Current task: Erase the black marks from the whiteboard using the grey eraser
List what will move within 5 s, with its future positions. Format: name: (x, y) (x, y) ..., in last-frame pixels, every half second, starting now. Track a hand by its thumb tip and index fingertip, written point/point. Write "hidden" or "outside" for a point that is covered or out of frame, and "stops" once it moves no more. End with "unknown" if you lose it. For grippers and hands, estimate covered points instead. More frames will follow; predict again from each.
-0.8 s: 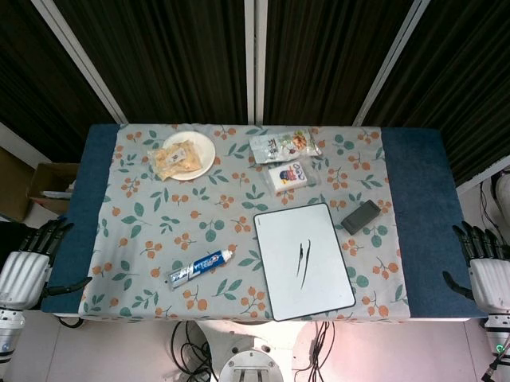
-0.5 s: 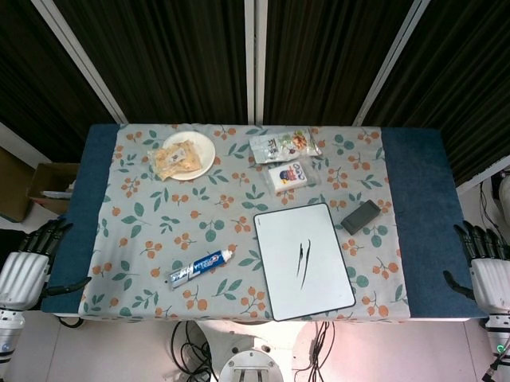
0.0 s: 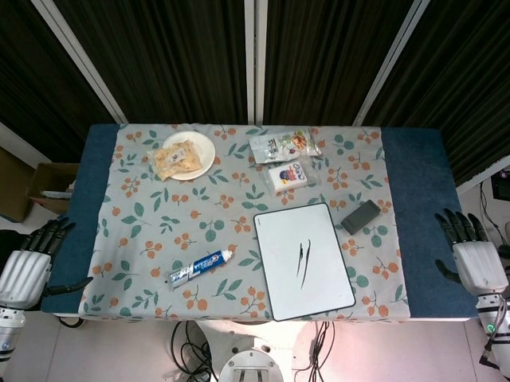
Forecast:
grey eraser: (361, 217) (361, 217) (361, 217) (361, 217) (361, 217) (361, 219) (359, 220) (360, 220) (330, 246) (314, 286) (306, 279)
left robot hand: (92, 279)/(76, 224) (94, 279)/(77, 225) (93, 278)/(76, 226) (89, 278)/(71, 225) (88, 278)/(69, 225) (88, 278)/(69, 225) (88, 278)/(69, 225) (88, 278)/(69, 225) (85, 278)/(67, 224) (78, 278)/(58, 226) (76, 278)/(56, 227)
right robot hand: (437, 260)/(435, 214) (395, 243)/(382, 203) (363, 230)/(343, 197) (359, 230)/(342, 203) (359, 230)/(346, 211) (359, 231)/(348, 214) (357, 232)/(346, 215) (357, 232)/(347, 215) (329, 259)/(314, 241) (316, 298)/(297, 284) (309, 291)/(290, 277)

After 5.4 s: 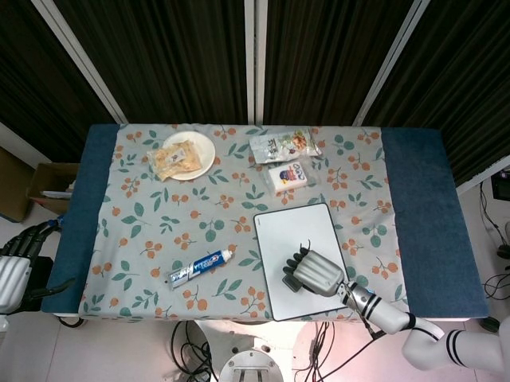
grey eraser: (300, 273) (296, 251) (306, 241) (314, 259) (309, 266) (300, 240) (305, 232) (315, 252) (324, 266) (369, 229) (383, 221)
right robot hand: (304, 286)/(284, 271) (297, 265)/(279, 248) (306, 254)/(290, 237) (314, 272)/(298, 256) (310, 279)/(292, 264) (300, 253)/(284, 236) (304, 245)/(289, 228) (314, 266)/(299, 248) (324, 279)/(308, 262) (365, 240)/(355, 221) (378, 232)/(370, 208)

